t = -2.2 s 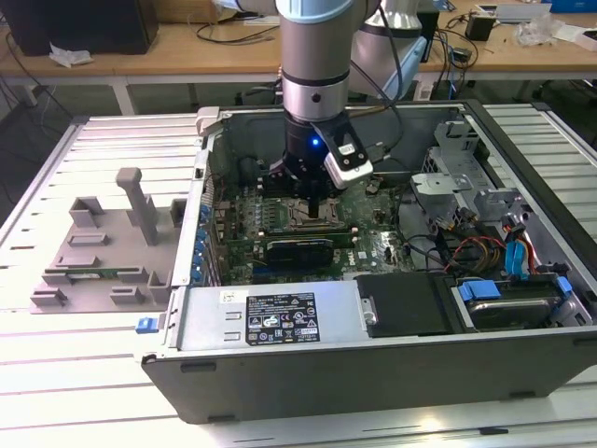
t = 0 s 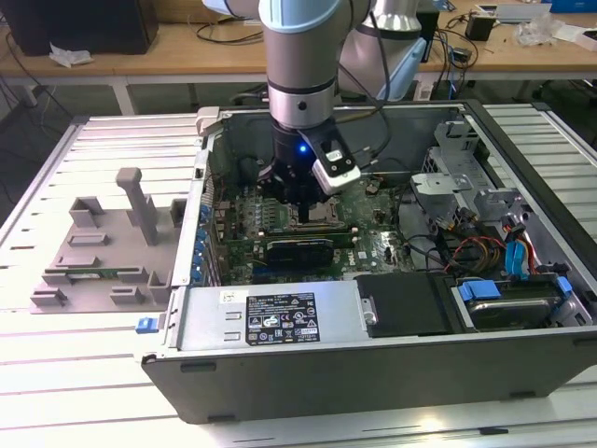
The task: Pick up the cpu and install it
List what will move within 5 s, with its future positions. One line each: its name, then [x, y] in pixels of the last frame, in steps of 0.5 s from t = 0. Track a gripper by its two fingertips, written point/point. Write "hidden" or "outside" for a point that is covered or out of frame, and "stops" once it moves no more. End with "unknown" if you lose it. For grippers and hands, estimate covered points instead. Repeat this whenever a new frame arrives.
gripper: [305, 219]/[304, 219] [303, 222]/[303, 222] [303, 223]/[302, 223] [302, 227]/[302, 227] [301, 224]/[300, 224] [301, 224]/[300, 224] [300, 223]/[300, 223] [297, 228]/[297, 228] stops

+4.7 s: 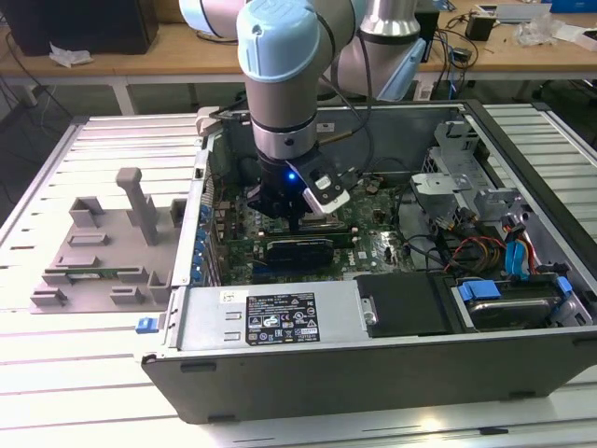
gripper: [294, 227]/[294, 227] [293, 228]/[293, 228] [293, 230]/[293, 230] [293, 230]/[293, 230] [293, 228]/[293, 228] [290, 226]/[290, 226] [289, 226]/[289, 226] [289, 210]/[288, 210] [291, 199]/[290, 199] [300, 201]/[299, 201] [307, 204]/[306, 204]

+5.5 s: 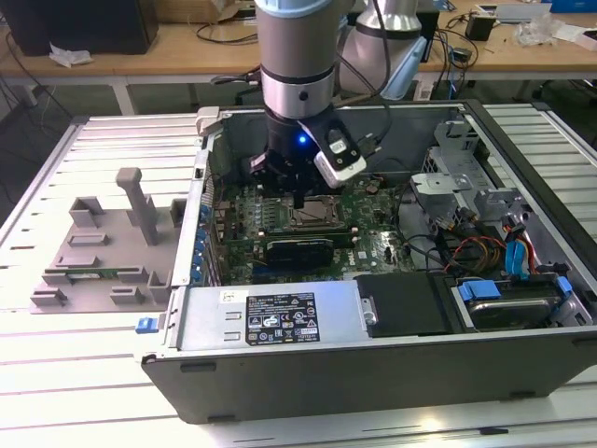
gripper: [298, 205]/[297, 205] [304, 206]/[304, 206] [310, 212]/[310, 212] [307, 213]/[307, 213] [303, 217]/[302, 217] [294, 221]/[294, 221] [292, 223]/[291, 223] [291, 223]/[291, 223] [291, 225]/[290, 225] [285, 225]/[284, 225] [284, 223]/[283, 223]

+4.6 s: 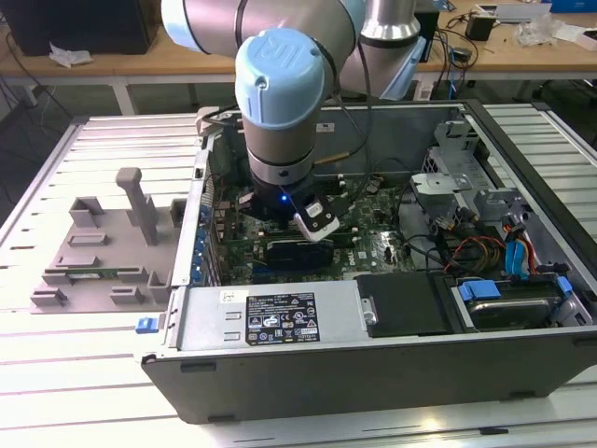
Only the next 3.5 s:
gripper: [284, 225]/[283, 225] [284, 221]/[283, 221] [284, 222]/[284, 222] [291, 221]/[290, 221] [298, 214]/[298, 214] [311, 208]/[310, 208] [317, 201]/[317, 201] [317, 201]/[317, 201]

